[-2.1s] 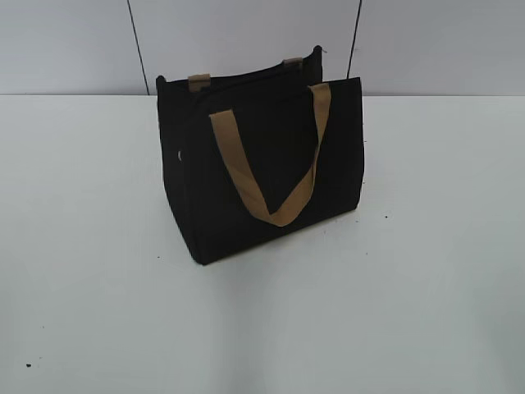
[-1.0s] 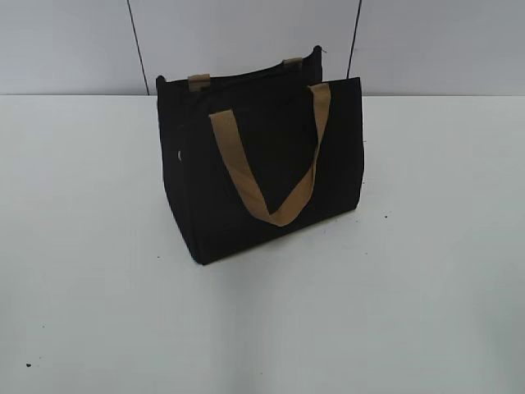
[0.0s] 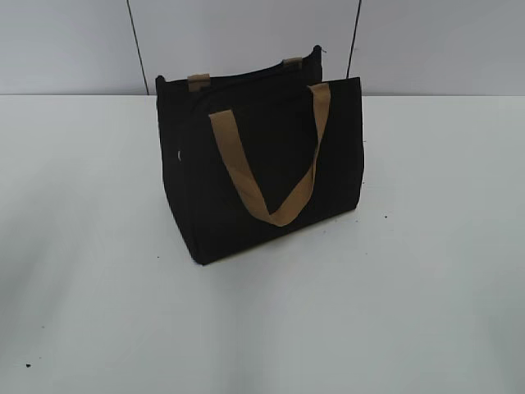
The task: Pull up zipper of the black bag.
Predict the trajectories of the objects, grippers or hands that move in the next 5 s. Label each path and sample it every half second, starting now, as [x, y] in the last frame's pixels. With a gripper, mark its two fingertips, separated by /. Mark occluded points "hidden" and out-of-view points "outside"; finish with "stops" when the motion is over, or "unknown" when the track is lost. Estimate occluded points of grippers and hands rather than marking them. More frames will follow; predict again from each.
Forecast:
metal zipper pull with ring: [180, 149] [180, 149] [180, 149] [180, 149] [180, 149] [178, 141] [165, 117] [152, 95] [150, 90] stops
robot's left gripper: outside [55, 147]/[82, 166] [107, 184]/[124, 204] [159, 177]/[173, 198] [179, 173]/[192, 191] [188, 180]/[191, 183] [188, 147]/[189, 149] [166, 138]/[167, 139] [169, 133]/[171, 134] stops
robot's right gripper: outside outside outside outside outside outside outside outside [341, 66]/[364, 55] [224, 35]/[235, 10] [155, 29]/[157, 7]

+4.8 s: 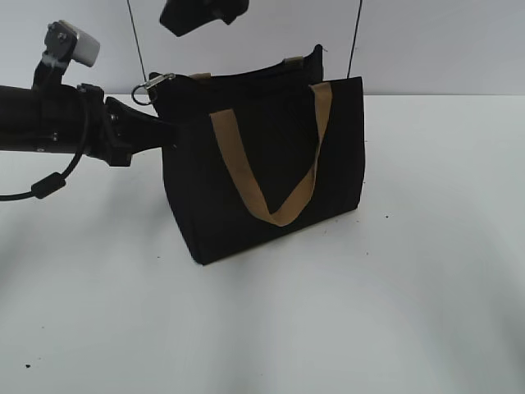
metal zipper pull with ring: [151, 89] [151, 89] [151, 89] [151, 88] [149, 83] [153, 69] [196, 70] [208, 57] [212, 62] [310, 46] [310, 66]
robot's left gripper: [171, 132]/[173, 133] [171, 132]/[173, 133] [171, 132]/[172, 133] [171, 132]/[172, 133] [167, 135]/[168, 136] [160, 137]/[161, 138] [159, 137]/[160, 138] [138, 130]/[140, 131] [107, 138]/[108, 139] [97, 141]/[99, 142] [92, 133]/[103, 140]
robot's right gripper: [170, 23]/[175, 1] [140, 70]/[140, 48] [127, 83]/[127, 60] [128, 93]/[128, 74] [126, 80]/[126, 80] [130, 45]/[130, 45] [196, 56]/[196, 56] [210, 35]/[210, 35] [219, 36]/[219, 36] [325, 27]/[325, 27] [311, 17]/[326, 9]

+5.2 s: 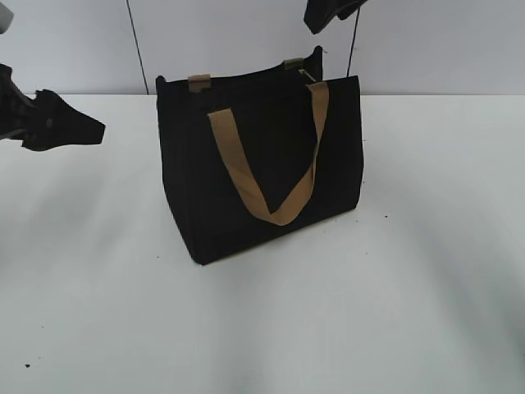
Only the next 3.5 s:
robot's left gripper: [70, 121]/[101, 131] outside/[3, 126] outside outside stops
robot's right gripper: [315, 27]/[339, 15] [442, 39]/[476, 26] outside outside outside stops

